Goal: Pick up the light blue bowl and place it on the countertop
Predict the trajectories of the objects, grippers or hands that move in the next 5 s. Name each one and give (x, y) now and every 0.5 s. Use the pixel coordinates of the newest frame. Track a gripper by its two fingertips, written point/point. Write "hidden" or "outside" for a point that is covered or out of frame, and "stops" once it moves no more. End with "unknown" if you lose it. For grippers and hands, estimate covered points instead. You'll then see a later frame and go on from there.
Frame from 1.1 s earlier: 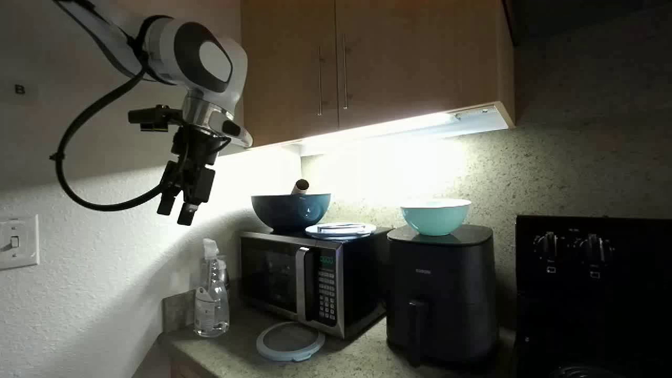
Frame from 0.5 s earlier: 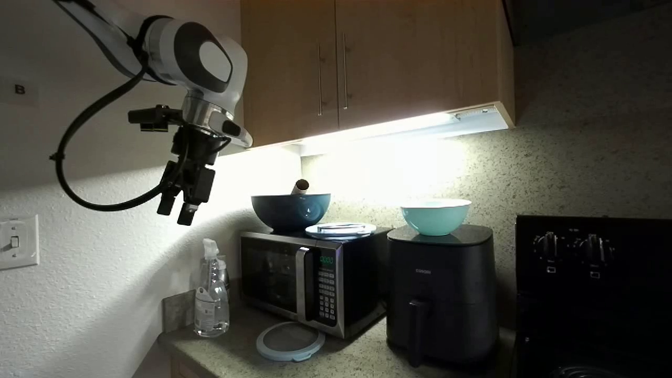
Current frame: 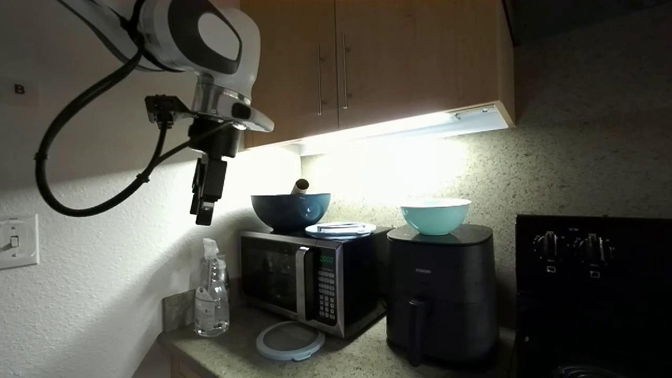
gripper: (203, 225)/(197, 216) (184, 218)/(196, 206) (259, 200)/(265, 187) (317, 199)/(324, 192) (304, 201)/(312, 197) (399, 210)/(394, 198) (411, 205)/(404, 189) (416, 200)/(407, 177) (428, 213)/(422, 188) (433, 221)/(427, 197) (425, 225)/(420, 201)

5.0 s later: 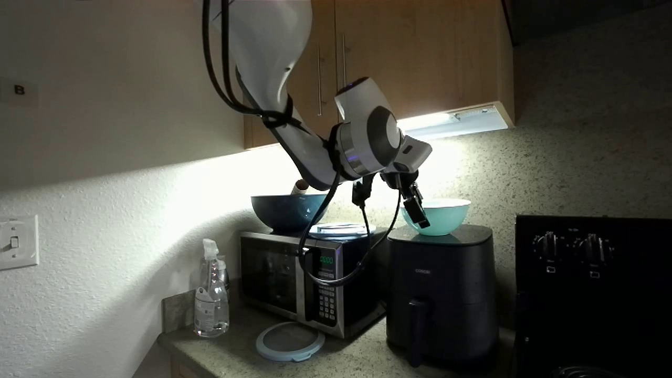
light blue bowl: (435, 216) (435, 216) (436, 216) (423, 221) (410, 226) (396, 237) (373, 244) (360, 272) (353, 303) (352, 331) (366, 344)
gripper: (425, 225)/(420, 201) (433, 228)/(428, 205) (430, 223)/(427, 212) (427, 222)/(427, 220) (413, 232)/(413, 230) (388, 237)/(389, 235) (362, 249)/(364, 248) (345, 285)/(346, 284) (347, 284)/(349, 282) (330, 341)/(332, 339) (366, 349)/(368, 348)

